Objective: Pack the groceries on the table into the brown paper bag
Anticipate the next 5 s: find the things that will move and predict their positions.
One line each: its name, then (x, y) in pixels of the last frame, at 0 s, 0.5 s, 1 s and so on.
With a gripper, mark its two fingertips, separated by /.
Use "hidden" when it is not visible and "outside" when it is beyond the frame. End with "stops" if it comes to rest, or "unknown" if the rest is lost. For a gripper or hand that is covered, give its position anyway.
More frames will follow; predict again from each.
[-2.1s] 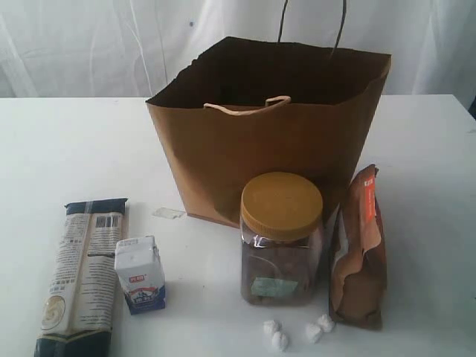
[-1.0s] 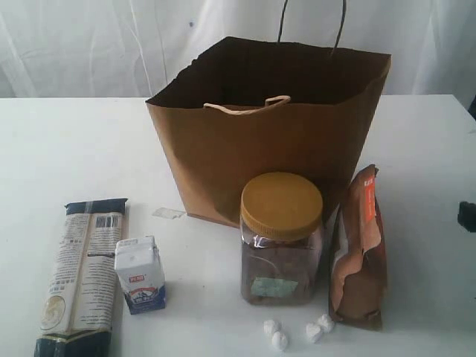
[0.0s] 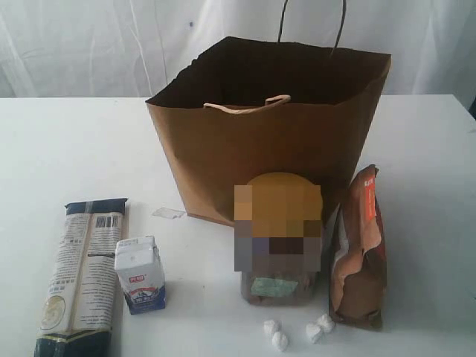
brown pouch with orange label: (358, 249) (358, 249) (358, 249) (358, 249) (365, 249) (389, 228) (425, 177) (395, 84) (330, 15) (299, 33) (272, 56)
robot's right gripper: outside (466, 256)/(466, 256) (357, 182)/(384, 176) (331, 206)/(384, 200) (345, 248)/(384, 243) (398, 241)/(424, 235) (461, 218)/outside outside (299, 19)/(319, 2) (283, 39)/(298, 17) (283, 45)/(294, 25)

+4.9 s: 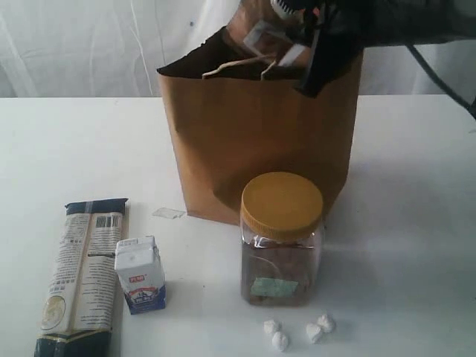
brown pouch with orange label: (274, 48) (267, 86) (264, 112) stops
clear jar with yellow lid: (281, 239) (281, 239) (281, 239) (281, 239) (281, 239) (281, 239) (281, 239) (280, 237) (274, 232) stops
small white lump: (326, 323) (326, 323) (326, 323) (326, 323) (326, 323) (326, 323) (326, 323) hidden hidden hidden (329, 75)
robot's right gripper: (288, 36)/(300, 15) (277, 40)/(301, 10) (274, 30)/outside outside (439, 124)/(439, 124) (355, 288)/(355, 288) (340, 338)/(340, 338) (318, 324)/(338, 314) (315, 326)/(330, 320) (319, 335)/(323, 333) (330, 79)/(334, 80)

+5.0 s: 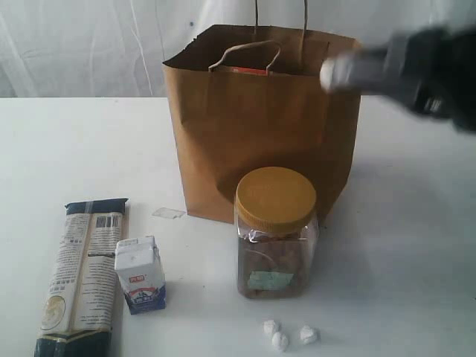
small white lump: (329, 75) hidden (289, 22) hidden hidden hidden hidden hidden hidden hidden hidden
robot's right gripper: (330, 79)/(334, 80) outside (288, 12)/(300, 14) outside (380, 259)/(380, 259) (307, 348)/(307, 348) (299, 354)/(315, 332) (294, 336)/(305, 307) (299, 354)/(310, 326) (291, 341)/(294, 337) outside

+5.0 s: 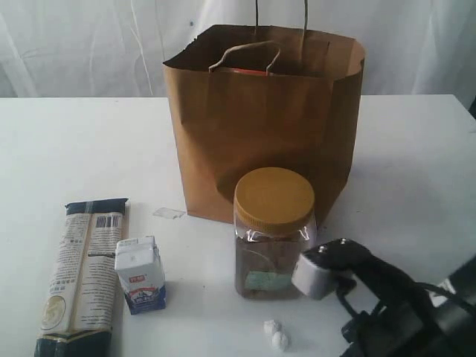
small white lump: hidden (262, 2) hidden (305, 28) hidden hidden hidden hidden hidden hidden hidden
robot's right gripper: outside outside outside (301, 26)/(304, 26) (300, 63)/(318, 59) outside (432, 90)/(432, 89) (378, 315)/(378, 315) outside (282, 353)/(282, 353) (277, 355)/(279, 353)

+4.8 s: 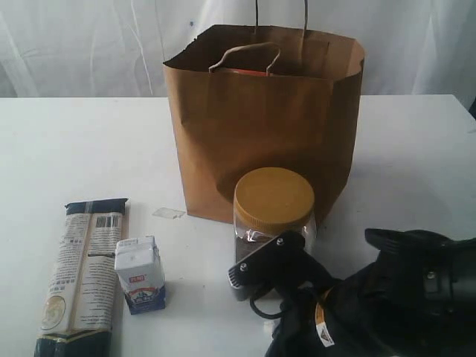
robot's right gripper: (280, 356)/(280, 356) (260, 355)/(280, 335) (264, 345)/(284, 329) (292, 353)/(302, 345) (353, 286)/(362, 279) (339, 20)/(351, 19) (316, 47)/(324, 45) (304, 47)/(323, 45) (356, 13)/(362, 11) outside (329, 290)/(329, 290)

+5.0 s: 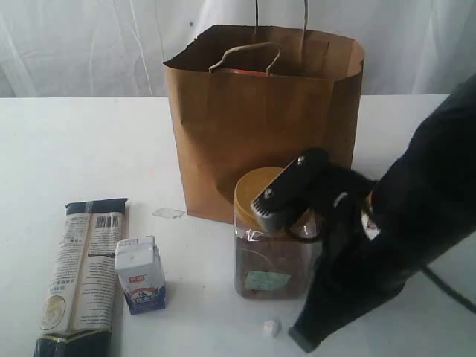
clear jar with yellow lid: (274, 234) (274, 234) (271, 227) (273, 224) (278, 225) (278, 222) (280, 222) (283, 223) stops
small white lump: (271, 327) hidden hidden hidden hidden hidden hidden hidden hidden hidden (265, 150)
robot's right gripper: (329, 290)/(329, 290) (263, 345)/(280, 331) (247, 336)/(264, 323) (255, 333)/(272, 320) (260, 331)/(278, 319) (266, 327)/(283, 315) (276, 324)/(283, 319) (277, 344)/(296, 332) (266, 340)/(281, 332) (268, 323)/(276, 319) (247, 161)/(254, 159)

